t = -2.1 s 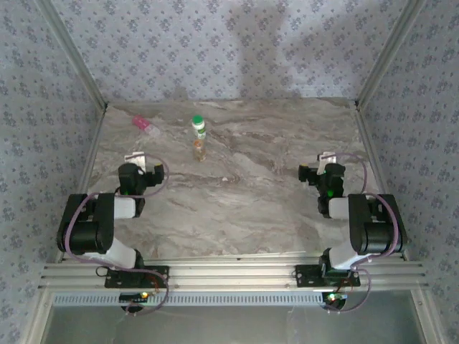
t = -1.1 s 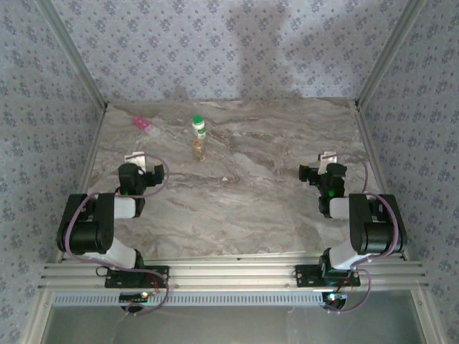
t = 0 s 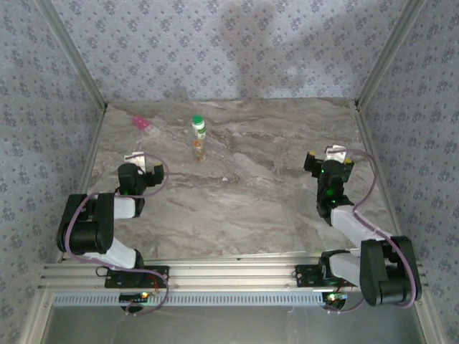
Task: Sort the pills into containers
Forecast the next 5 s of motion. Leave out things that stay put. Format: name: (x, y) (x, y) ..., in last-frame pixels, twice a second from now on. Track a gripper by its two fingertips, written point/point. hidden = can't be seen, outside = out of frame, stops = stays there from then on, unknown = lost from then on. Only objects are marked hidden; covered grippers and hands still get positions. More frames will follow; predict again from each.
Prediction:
pink and clear pill organizer: (146, 126) (146, 126) (146, 126) (146, 126) (146, 126) (146, 126) hidden hidden hidden hidden (236, 186)
robot's left gripper: (133, 167)/(157, 165) (127, 159)/(151, 155) (110, 140)/(129, 123) (136, 126)/(154, 114) (137, 130)/(154, 122) (140, 134)/(153, 127) (143, 133)/(151, 129) (139, 137)/(148, 132) (185, 159)/(196, 156) (225, 188)/(235, 187) (227, 191)/(242, 189)
robot's right gripper: (315, 153)/(341, 159) (298, 158)/(325, 163) (294, 159)/(320, 163) (293, 159)/(319, 164) (291, 160)/(316, 165) (290, 161)/(315, 166) (289, 161)/(314, 166) (288, 161)/(312, 166) (288, 161)/(314, 165) (301, 174)/(327, 182) (297, 184)/(323, 190)

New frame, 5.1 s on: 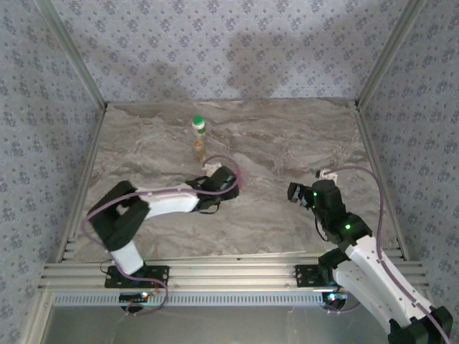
pink and clear pill organizer: (236, 186) (236, 186) hidden (252, 178) (252, 178) (251, 177) (246, 171) (246, 170) (245, 168) stops
robot's left gripper: (218, 190)/(233, 187) (166, 180)/(185, 173) (143, 193)/(164, 183) (145, 193)/(167, 184) (161, 191)/(183, 185) (164, 189)/(186, 184) (164, 188)/(187, 185) (170, 183)/(193, 181) (178, 178)/(200, 178) (187, 169)/(209, 172) (196, 158)/(217, 166)
robot's right gripper: (294, 186)/(320, 191) (248, 189)/(274, 182) (230, 198)/(252, 186) (262, 184)/(287, 178) (262, 179)/(283, 179) (259, 180)/(275, 181) (253, 169)/(266, 169) (254, 167)/(268, 167) (254, 171)/(266, 172) (252, 164)/(262, 165) (250, 163)/(262, 164)

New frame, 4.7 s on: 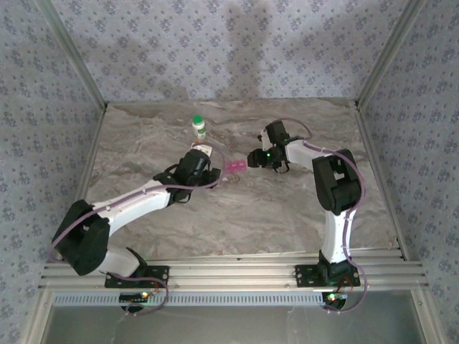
robot's left gripper: (192, 164)/(214, 170) (201, 158)/(220, 167) (207, 159)/(223, 169) (215, 161)/(228, 173) (224, 160)/(231, 173) (224, 164)/(229, 176) (223, 171)/(226, 177) (223, 171)/(227, 176) (223, 168)/(228, 173) (212, 162)/(219, 165) (217, 159)/(225, 162)
robot's right gripper: (251, 164)/(262, 164) (250, 163)/(262, 164) (249, 161)/(260, 161) (249, 161)/(259, 162) (249, 162)/(258, 162) (248, 162)/(257, 162) (248, 162)/(257, 162) (247, 159)/(256, 158) (248, 158)/(257, 156) stops

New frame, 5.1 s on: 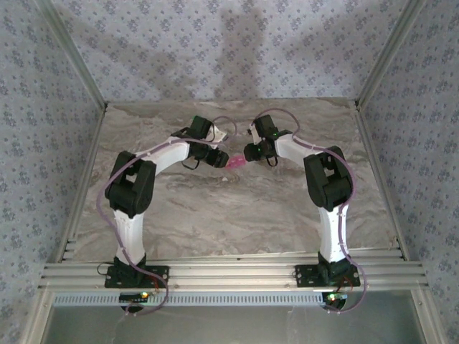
robot's left gripper: (216, 157)/(226, 162) (218, 155)/(231, 164) (216, 154)/(229, 163) (212, 146)/(226, 155) (213, 146)/(226, 154) (198, 120)/(217, 124) (176, 139)/(200, 139) (179, 142)/(201, 141) (181, 148)/(196, 146) (184, 149)/(196, 149) (188, 152)/(200, 153)
robot's right gripper: (250, 156)/(259, 154) (249, 156)/(259, 154) (249, 156)/(259, 154) (249, 156)/(259, 154) (249, 156)/(259, 154) (250, 162)/(264, 159) (252, 164)/(269, 161) (252, 178)/(271, 173) (254, 176)/(273, 171) stops

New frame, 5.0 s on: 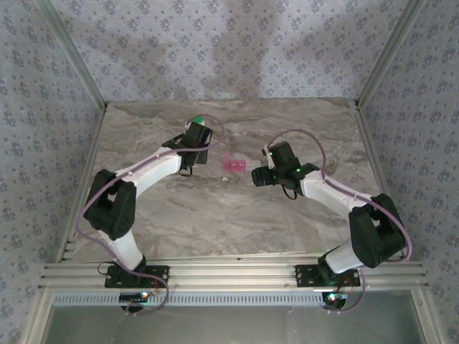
clear pill bottle with gold lid: hidden hidden hidden hidden (227, 196) (227, 196) (227, 196) (227, 196) (227, 196) (229, 196) (243, 193)
robot's left gripper: (188, 152)/(201, 153) (212, 174)/(225, 179) (222, 184)/(234, 192) (216, 184)/(235, 197) (202, 175)/(226, 188) (166, 184)/(192, 192) (160, 186)/(187, 192) (156, 186)/(184, 191) (156, 186)/(184, 191) (157, 186)/(185, 191) (168, 183)/(195, 188)
robot's right gripper: (257, 175)/(276, 171) (265, 173)/(285, 170) (280, 169)/(301, 168) (280, 177)/(302, 176) (280, 178)/(303, 176) (245, 175)/(266, 168) (221, 190)/(238, 181) (220, 191)/(235, 183) (220, 193)/(233, 187) (222, 193)/(231, 188) (239, 186)/(248, 183)

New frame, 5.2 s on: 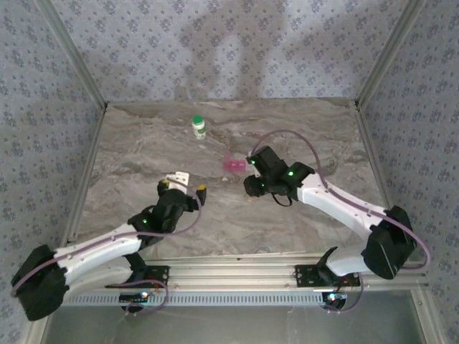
clear pill bottle with gold lid: (252, 191) (276, 188) (278, 191) (271, 191) (262, 187) (259, 189) (257, 189) (249, 192) (242, 192) (242, 184) (245, 178)
robot's left gripper: (174, 181)/(200, 186) (217, 161)/(240, 172) (242, 165)/(257, 183) (250, 174)/(261, 196) (259, 187)/(264, 208) (260, 191)/(264, 207) (259, 193)/(262, 206) (251, 194)/(254, 208) (244, 199)/(248, 213) (239, 182)/(246, 194) (242, 176)/(251, 187)
robot's right gripper: (249, 186)/(258, 183) (274, 184)/(283, 182) (279, 185)/(288, 184) (275, 185)/(283, 184) (267, 182)/(274, 181) (264, 184)/(270, 184) (262, 185)/(269, 185) (254, 189)/(258, 183) (237, 178)/(246, 167) (244, 161)/(260, 161) (245, 168)/(256, 169)

